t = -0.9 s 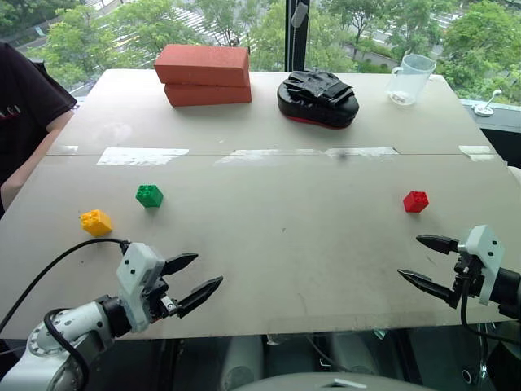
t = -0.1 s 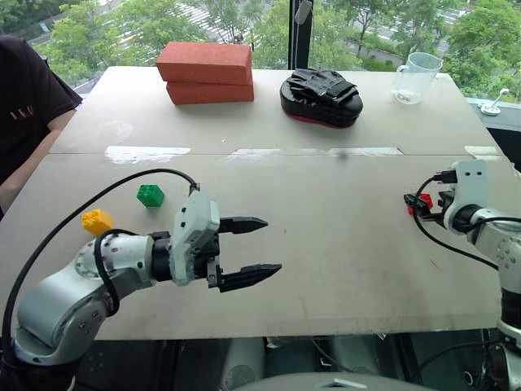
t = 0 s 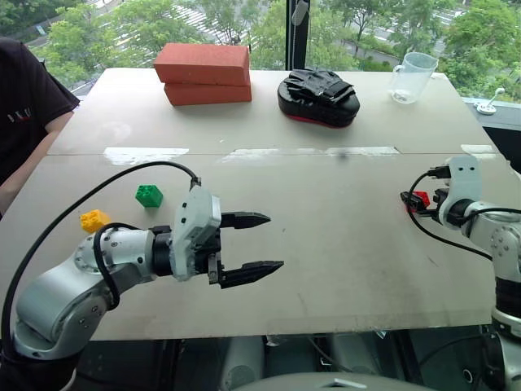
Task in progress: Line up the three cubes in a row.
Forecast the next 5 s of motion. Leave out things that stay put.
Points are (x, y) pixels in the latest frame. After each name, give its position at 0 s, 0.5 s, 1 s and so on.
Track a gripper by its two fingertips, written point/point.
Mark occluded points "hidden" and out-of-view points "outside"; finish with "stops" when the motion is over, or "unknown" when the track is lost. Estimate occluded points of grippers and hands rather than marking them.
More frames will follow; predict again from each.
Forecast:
red cube: (418, 202) (393, 192) (360, 197) (327, 205) stops
green cube: (150, 195) (144, 198) (143, 199) (143, 199) (144, 198) (146, 196) (152, 194) (185, 178) (246, 196) (274, 205) (275, 209)
left gripper: (271, 219)/(284, 262) (264, 216)/(281, 258) (252, 224)/(271, 266) (238, 234)/(258, 277) (219, 228)/(242, 265) (147, 195)/(185, 202) (140, 182)/(171, 180) (189, 168)/(204, 173) (257, 194)/(262, 205) (287, 204)/(288, 218) (287, 196)/(288, 220)
right gripper: (420, 196)/(401, 194) (392, 184)/(380, 191) (357, 188)/(351, 201) (321, 195)/(320, 213) (312, 190)/(314, 221) (311, 169)/(309, 211) (324, 172)/(313, 223) (340, 178)/(324, 226) (379, 204)/(362, 249) (394, 217)/(375, 260) (393, 217)/(374, 261)

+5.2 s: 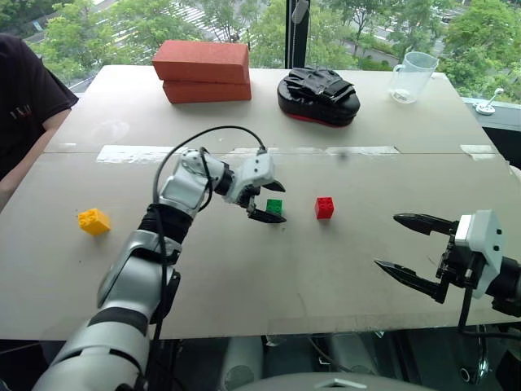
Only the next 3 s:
yellow cube: (94, 222) (90, 224) (94, 221) (125, 212) (226, 201) (231, 209) (231, 210)
left gripper: (286, 191)/(287, 221) (103, 172)/(140, 171) (79, 211)/(115, 200) (119, 214)/(141, 211) (230, 197)/(238, 211) (235, 201)/(238, 220) (238, 199)/(237, 225)
right gripper: (393, 217)/(374, 261) (342, 198)/(331, 248) (327, 193)/(324, 243) (336, 199)/(331, 249) (359, 209)/(347, 257) (374, 217)/(357, 266) (378, 215)/(361, 264)

